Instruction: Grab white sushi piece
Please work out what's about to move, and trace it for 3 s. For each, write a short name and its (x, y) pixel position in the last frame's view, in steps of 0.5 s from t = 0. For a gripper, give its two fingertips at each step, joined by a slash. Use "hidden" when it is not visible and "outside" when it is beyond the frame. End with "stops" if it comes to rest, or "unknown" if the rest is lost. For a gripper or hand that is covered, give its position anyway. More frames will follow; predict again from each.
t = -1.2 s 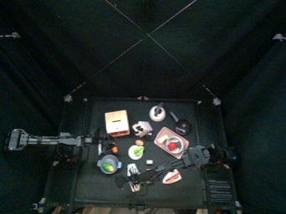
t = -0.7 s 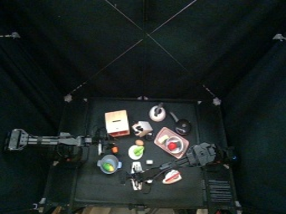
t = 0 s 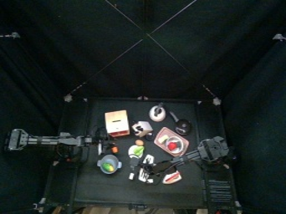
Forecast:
robot's right gripper: (136, 173)/(140, 163) (139, 168)/(146, 160) (144, 162)/(152, 158) (144, 163)/(152, 159) stops

